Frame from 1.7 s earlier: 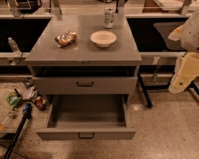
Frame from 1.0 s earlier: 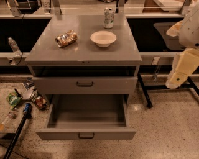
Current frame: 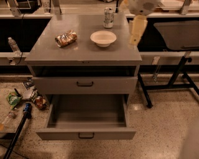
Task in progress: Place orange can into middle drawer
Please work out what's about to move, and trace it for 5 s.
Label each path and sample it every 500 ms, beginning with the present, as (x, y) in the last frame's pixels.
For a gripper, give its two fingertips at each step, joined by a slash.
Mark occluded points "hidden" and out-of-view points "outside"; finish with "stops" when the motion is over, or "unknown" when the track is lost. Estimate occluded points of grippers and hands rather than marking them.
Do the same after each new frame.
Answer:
robot gripper: (132, 47)/(121, 8) (110, 41)/(100, 5) (96, 42)/(85, 8) (85, 46)/(73, 15) (77, 50)/(65, 21) (72, 52)/(61, 25) (69, 52)/(60, 24) (68, 51)/(59, 26) (66, 50)/(60, 31) (64, 49)/(60, 36) (63, 50)/(60, 38)

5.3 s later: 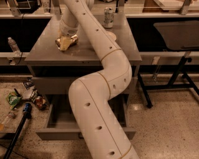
orange can: (67, 42) (72, 34) (78, 25) (77, 28) (79, 28) (83, 22) (86, 33) (90, 55) (91, 75) (92, 82) (95, 92)
robot gripper: (63, 50)/(59, 38) (67, 42)/(64, 30) (72, 34)/(69, 21) (71, 35)/(68, 23) (72, 36)/(69, 23) (74, 30)/(72, 17) (77, 41)/(76, 28) (80, 62)/(79, 50) (81, 84)/(81, 71) (83, 89)/(82, 77) (86, 98)/(86, 88)

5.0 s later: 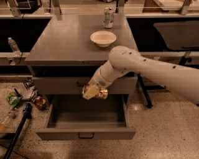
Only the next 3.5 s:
orange can: (95, 92) (97, 102) (97, 107) (97, 111) (97, 115) (96, 118) (96, 118) (94, 119)
robot gripper: (86, 98)/(86, 88) (89, 107)/(88, 97) (89, 113)/(89, 103) (89, 116)/(89, 107) (89, 120)/(89, 111) (89, 122)/(90, 113) (89, 122)/(90, 112) (90, 121)/(94, 110)

